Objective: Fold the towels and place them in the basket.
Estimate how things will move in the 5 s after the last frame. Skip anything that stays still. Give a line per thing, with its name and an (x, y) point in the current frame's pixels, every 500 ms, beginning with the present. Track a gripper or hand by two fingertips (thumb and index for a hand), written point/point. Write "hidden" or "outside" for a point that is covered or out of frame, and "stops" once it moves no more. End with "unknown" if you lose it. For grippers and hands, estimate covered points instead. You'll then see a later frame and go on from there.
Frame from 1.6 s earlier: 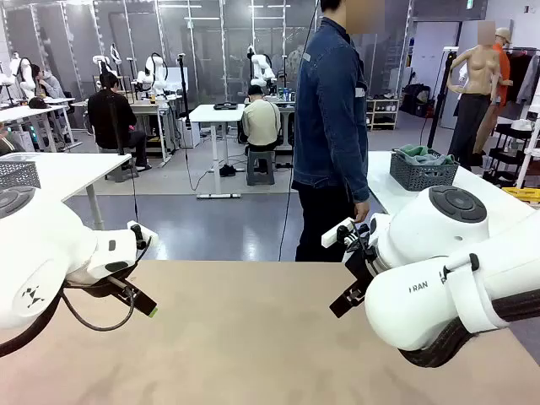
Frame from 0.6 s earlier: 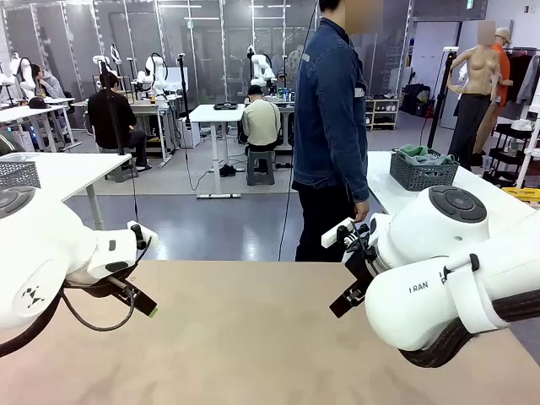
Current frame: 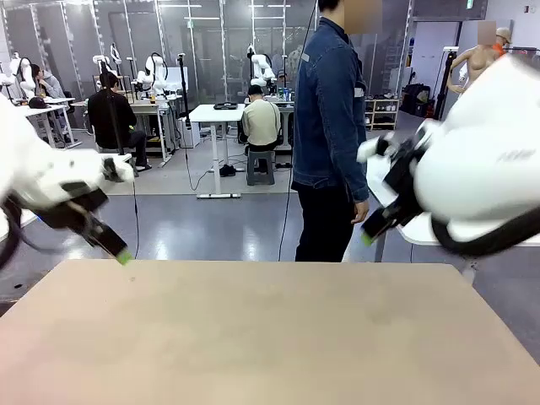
dark gray plastic basket: hidden hidden (424, 171) (423, 171) (418, 170) (413, 170) (412, 151) (413, 133) (422, 119) (424, 109) (416, 133)
green towel: hidden hidden (418, 159) (418, 159) (418, 158) (417, 158) (412, 140) (408, 127) (405, 133) (391, 154) (391, 154)
pile of gray and green towels: hidden hidden (424, 167) (423, 167) (418, 166) (413, 165) (409, 150) (406, 139) (405, 149) (398, 159) (398, 159)
hand on the left: (364, 219)/(354, 224) (364, 216)/(354, 221) (364, 211)/(354, 216) (370, 199)/(361, 205) (398, 178)/(396, 185) (426, 158)/(431, 166) (419, 139)/(426, 147) (415, 123)/(423, 130) (423, 114)/(431, 119) (426, 105)/(433, 108) (420, 128)/(428, 134)
hand on the right: outside outside outside outside outside outside outside outside outside (398, 102)/(404, 105) (395, 115)/(402, 117)
robot's left gripper: (125, 260)/(100, 242) outside outside outside stops
robot's right gripper: (395, 229)/(363, 244) (496, 137)/(457, 149) outside outside stops

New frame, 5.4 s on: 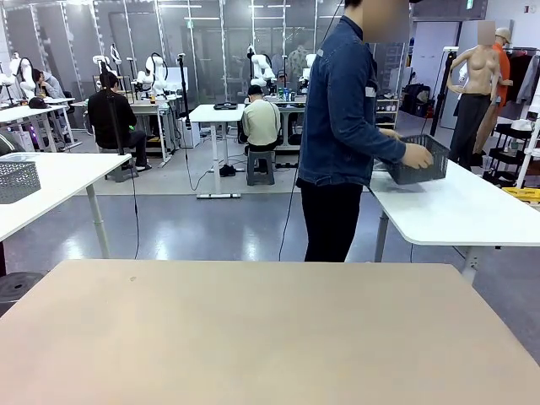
dark gray plastic basket: (415, 159) (432, 188) (463, 197) (486, 200) (490, 201) stops
white towel: hidden (385, 149) hidden (385, 149) hidden (385, 147) (385, 141) (386, 128) (405, 149) (304, 204) (261, 214)
hand on the left: (424, 149)/(433, 159) (419, 180)/(426, 191) (350, 227)/(343, 236) (352, 213)/(345, 221) (357, 211)/(349, 219) (366, 214)/(355, 221) (372, 204)/(363, 212) (384, 180)/(378, 191) (404, 117)/(417, 124) (293, 164)/(294, 171) (221, 176)/(225, 186)
hand on the right: (396, 135)/(402, 138) (406, 156)/(415, 160) (419, 175)/(442, 176) (440, 177)/(460, 170) (406, 168)/(418, 164) (383, 148)/(390, 143) (385, 130)/(393, 124) (397, 108)/(404, 104) (392, 114)/(400, 112) (331, 179)/(335, 186) (309, 199)/(313, 209)

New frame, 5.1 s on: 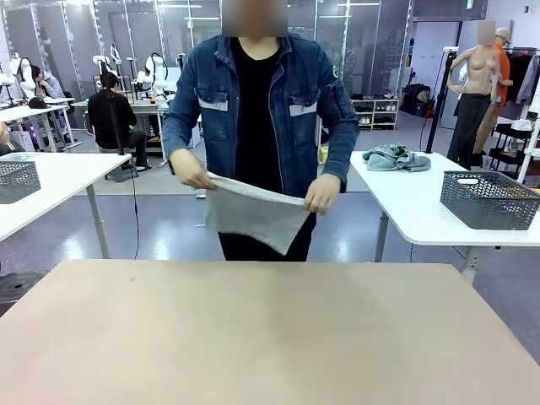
white towel: (256, 213) (237, 247) (227, 348) (236, 338) (242, 332) stops
green towel: (388, 154) (388, 154) (388, 154) (388, 154) (388, 154) (388, 154) (388, 154) (388, 154) hidden (389, 139) (391, 112)
hand on the left: (208, 177)/(214, 187) (160, 161)/(155, 190) (173, 293)/(169, 311) (184, 276)/(176, 293) (199, 263)/(190, 277) (222, 256)/(217, 264) (285, 241)/(280, 250) (338, 214)/(331, 222) (348, 214)/(340, 222) (355, 215)/(348, 224) outside
hand on the right: (307, 201)/(310, 211) (324, 160)/(321, 173) (300, 297)/(301, 311) (307, 274)/(312, 287) (314, 243)/(321, 254) (321, 201)/(326, 209) (340, 188)/(346, 194) (378, 150)/(387, 149) (391, 137)/(398, 134) (396, 111)/(402, 109) (391, 79)/(395, 74)
robot's left gripper: outside outside outside outside outside outside outside outside outside/(23, 237) (10, 310)/(37, 256) (12, 312)/(40, 258)
robot's right gripper: outside outside outside outside outside outside outside (510, 153)/(495, 190) (410, 248)/(408, 300) (400, 265)/(398, 315) (398, 266)/(396, 317)

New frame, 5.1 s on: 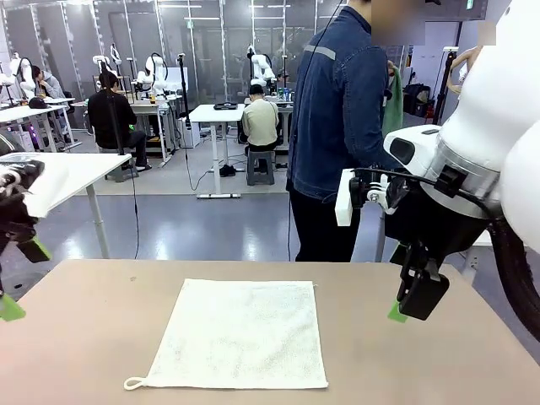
green towel: (391, 107) hidden (386, 147) (381, 161) (380, 176) (403, 168) (434, 154) (408, 182) (403, 183) (396, 182) (395, 180)
hand on the left: outside outside outside outside (396, 169)/(394, 179) (418, 149)/(417, 159) (435, 121)/(436, 129) (396, 179)/(391, 188) (382, 181)/(376, 191) (386, 168)/(380, 178) (411, 163)/(407, 173)
hand on the right: (391, 73)/(394, 68) (389, 95)/(396, 90) (386, 113)/(393, 109) outside outside outside (402, 116)/(411, 114) outside outside outside outside
robot's left gripper: (18, 316)/(47, 263) (81, 356)/(106, 305) (122, 372)/(142, 325) (139, 378)/(153, 335) (146, 390)/(158, 349) (146, 399)/(157, 358) (145, 399)/(157, 359) (146, 403)/(159, 362) outside/(158, 365) outside/(159, 366) outside/(161, 369)
robot's right gripper: (397, 267)/(395, 318) (365, 302)/(366, 353) (330, 323)/(335, 373) (321, 338)/(324, 385) (319, 349)/(321, 395) (317, 358)/(319, 403) stops

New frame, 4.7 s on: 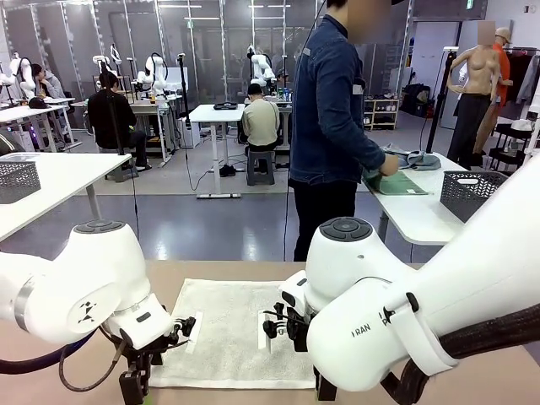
green towel: (394, 181) (395, 180) (396, 180) (397, 181) (397, 182) (396, 178) (391, 167) (391, 168) hidden hidden (397, 180)
hand on the left: (397, 163)/(393, 173) (419, 163)/(416, 174) (429, 170)/(427, 180) (425, 180)/(426, 190) (409, 181)/(411, 189) (377, 183)/(372, 193) (367, 191)/(362, 198) (368, 195)/(362, 202) outside outside (407, 175)/(405, 186)
hand on the right: outside outside outside outside outside (378, 162)/(387, 162) (378, 147)/(393, 144) (385, 151)/(401, 149) (390, 158)/(405, 158) (391, 161)/(404, 163) outside
robot's left gripper: outside/(159, 366) outside/(161, 371) outside/(161, 372) outside/(162, 372) (155, 396)/(160, 382) (158, 388)/(161, 380) (159, 384)/(159, 383) (162, 368)/(163, 367) (161, 352)/(161, 351) (162, 346)/(163, 345) (172, 334)/(172, 333)
robot's right gripper: (315, 356)/(320, 401) (316, 361)/(321, 403) (319, 368)/outside (319, 367)/outside (318, 381)/(318, 387) (316, 378)/(316, 384) (317, 379)/(317, 385) (317, 375)/(317, 381) (321, 362)/(321, 368) (329, 346)/(329, 352) (326, 329)/(326, 334)

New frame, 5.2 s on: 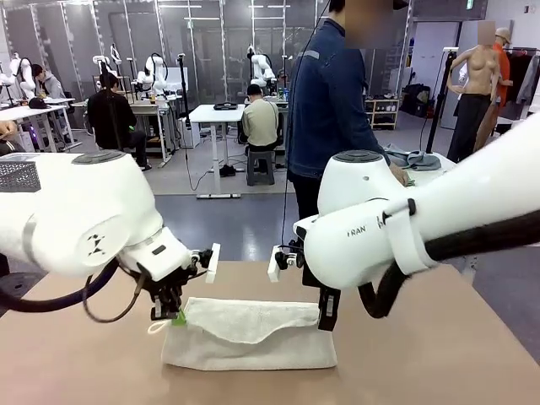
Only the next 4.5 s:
white towel: (250, 334) (252, 331) (252, 330) (253, 328) (253, 325) stops
green towel: (397, 180) hidden hidden hidden hidden (437, 220) stops
hand on the left: (407, 175)/(405, 186) (398, 169)/(401, 178) (395, 168)/(399, 177) outside outside (439, 219)/(453, 219) outside outside outside outside
hand on the right: outside outside outside outside outside outside outside outside (381, 152)/(387, 153) (390, 147)/(398, 143)
robot's left gripper: (180, 319)/(181, 319) (190, 299)/(190, 299) (195, 298)/(195, 297) (200, 290)/(200, 289) (201, 290)/(202, 289) (194, 294)/(194, 293) (195, 291)/(195, 290) (197, 296)/(197, 279) (196, 294)/(196, 272) (194, 297)/(195, 272)
robot's right gripper: (324, 323)/(324, 328) (323, 309)/(322, 313) (321, 308)/(321, 312) (322, 304)/(322, 308) (322, 300)/(322, 303) (327, 303)/(327, 306) (325, 304)/(325, 307) (324, 292)/(322, 310) (323, 287)/(321, 307) (325, 281)/(322, 307)

